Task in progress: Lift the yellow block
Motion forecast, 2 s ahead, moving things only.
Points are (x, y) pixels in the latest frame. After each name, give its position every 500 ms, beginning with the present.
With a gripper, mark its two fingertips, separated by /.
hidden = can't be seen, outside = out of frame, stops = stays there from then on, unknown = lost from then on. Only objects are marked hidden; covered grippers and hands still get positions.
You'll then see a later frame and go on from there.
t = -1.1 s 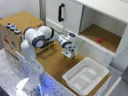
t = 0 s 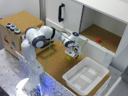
gripper: (72, 53)/(72, 53) (75, 54)/(69, 51) (74, 56)/(67, 54) (73, 57)/(66, 55) (72, 57)/(67, 55)

